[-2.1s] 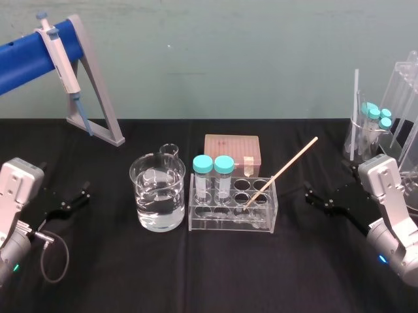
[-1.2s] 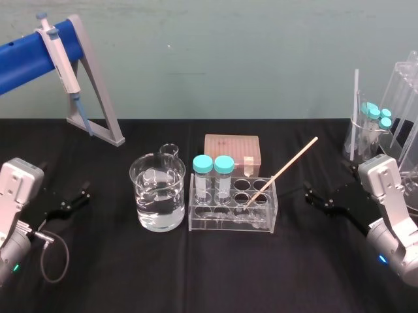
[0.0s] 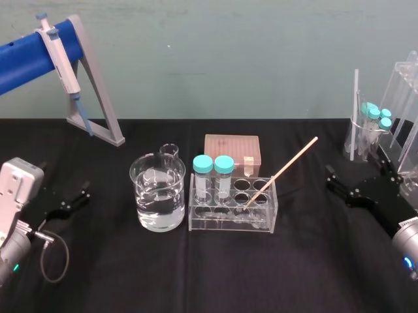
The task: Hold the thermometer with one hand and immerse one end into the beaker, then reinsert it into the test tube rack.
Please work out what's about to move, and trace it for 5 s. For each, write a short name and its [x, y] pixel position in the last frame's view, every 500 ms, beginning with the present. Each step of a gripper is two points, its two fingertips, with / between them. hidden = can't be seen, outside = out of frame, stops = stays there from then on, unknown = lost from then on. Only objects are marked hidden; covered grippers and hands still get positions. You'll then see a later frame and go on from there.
thin wooden stick (thermometer): [281, 173] [281, 173] [281, 173] [281, 173] [281, 173] [281, 173] [280, 173] [281, 172] [278, 167] [272, 145] [270, 101]
robot's right gripper: [326, 165]/[366, 154] [305, 164]/[334, 168] [296, 159]/[321, 167] [286, 153]/[310, 163] [278, 149]/[303, 159] [279, 145]/[298, 153] [281, 145]/[288, 149] [286, 147]/[288, 148] [283, 140]/[286, 141] [265, 134]/[268, 133] [272, 92]/[274, 91]

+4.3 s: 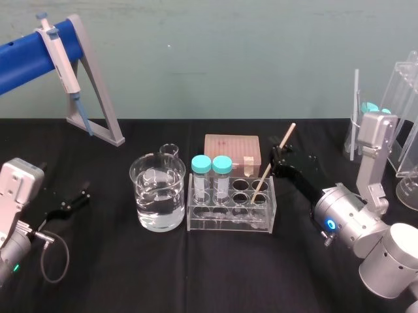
thin wooden stick (thermometer): [273, 163] [271, 118] [269, 74] [232, 68] [181, 90] [167, 121] [156, 146] [157, 150] [158, 153] stops
robot's right gripper: [268, 138]/[271, 138] [269, 112]/[271, 111] [269, 48]/[272, 47] [218, 24]/[221, 22] [158, 66]/[161, 64] [143, 106]/[145, 105] [136, 126]/[138, 125] [139, 132]/[141, 131] stops

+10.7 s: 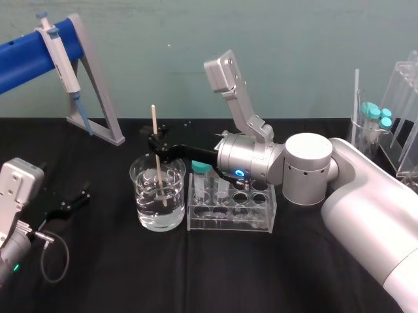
thin wooden stick (thermometer): [159, 155] [159, 155] [159, 147] [187, 123] [234, 88] [281, 53] [284, 106] [270, 129] [262, 135] [258, 143] [258, 154]
robot's right gripper: [139, 133]/[141, 131] [139, 133]/[141, 131] [139, 133]/[141, 131] [146, 97]/[148, 96] [199, 27]/[201, 25] [270, 22]/[273, 21] [276, 83]/[278, 82] [255, 111]/[257, 110] [248, 111]/[250, 110] [243, 120]/[245, 119] [243, 132]/[245, 131]

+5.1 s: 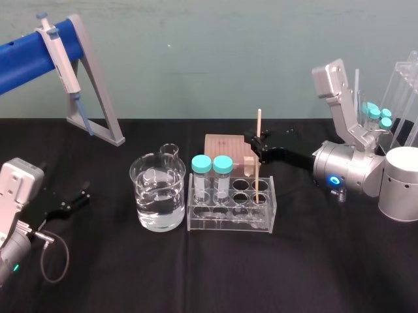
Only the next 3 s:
thin wooden stick (thermometer): [258, 156] [260, 159] [263, 162] stops
robot's right gripper: [244, 134]/[246, 133] [255, 138]/[257, 137] [257, 134]/[266, 132] [252, 126]/[275, 118] [264, 84]/[298, 69] [304, 116]/[342, 105] [290, 158]/[325, 149]

